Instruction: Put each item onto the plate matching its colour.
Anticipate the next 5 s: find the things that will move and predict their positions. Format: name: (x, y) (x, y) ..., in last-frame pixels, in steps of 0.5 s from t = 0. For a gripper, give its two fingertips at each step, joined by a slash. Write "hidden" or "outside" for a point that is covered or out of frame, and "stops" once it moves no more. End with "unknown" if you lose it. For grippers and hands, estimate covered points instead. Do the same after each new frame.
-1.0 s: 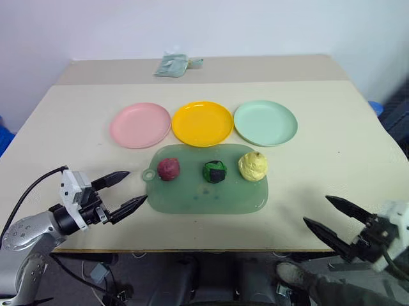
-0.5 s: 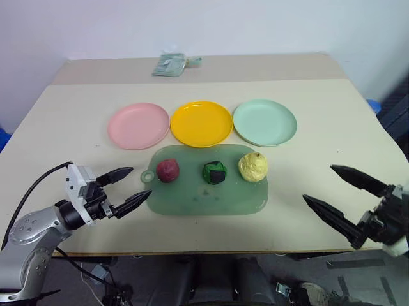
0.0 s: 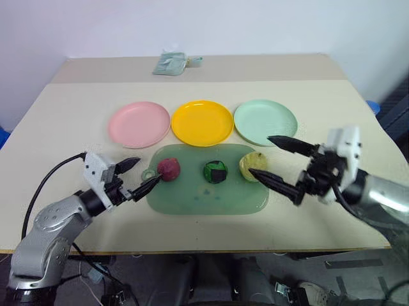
dark red ball: (169, 169) (169, 168) (168, 166) (161, 162) (160, 161) (160, 164) (147, 148) (134, 131) stops
green and black ball: (215, 172) (215, 172) (216, 171) (216, 171) (216, 171) (216, 171) (215, 171) (215, 171) (212, 170) (213, 170) (208, 165)
left gripper: (141, 159)/(162, 175) (146, 153)/(168, 169) (151, 154)/(173, 166) (156, 149)/(176, 156) (155, 139)/(176, 145) (155, 153)/(180, 161) (142, 135)/(164, 135) (129, 117)/(148, 110) (133, 148)/(155, 162) (141, 180)/(151, 208) (142, 186)/(154, 215)
right gripper: (267, 138)/(248, 169) (263, 149)/(253, 180) (258, 141)/(251, 174) (254, 138)/(248, 171) (253, 135)/(245, 168) (254, 134)/(245, 167) (251, 128)/(241, 161) (249, 123)/(238, 154) (232, 121)/(222, 152) (211, 151)/(209, 178) (207, 152)/(203, 174)

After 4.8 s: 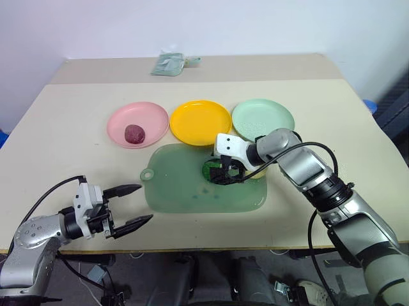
green and black ball: (213, 170) (201, 157) (238, 111) (248, 102) (239, 116) (238, 119) (238, 119) hidden hidden hidden (238, 119)
pale yellow ball: (251, 164) (251, 164) (247, 164) (245, 164) (246, 164) (247, 164) (243, 160) (227, 138) (211, 117) (194, 117) (181, 129)
left gripper: (142, 185)/(153, 215) (143, 187)/(156, 215) (148, 177)/(162, 204) (151, 173)/(165, 201) (153, 173)/(167, 202) (158, 174)/(169, 204) (158, 173)/(170, 202) (152, 166)/(168, 190) (146, 159)/(166, 178) (140, 155)/(164, 170) (134, 154)/(159, 168)
right gripper: (210, 156)/(210, 178) (202, 146)/(193, 167) (241, 105)/(228, 116) (261, 97)/(245, 105) (267, 111)/(251, 121) (257, 134)/(244, 146) (245, 140)/(231, 153) (228, 120)/(215, 130) (210, 99)/(198, 107) (209, 94)/(195, 105) (223, 96)/(204, 114)

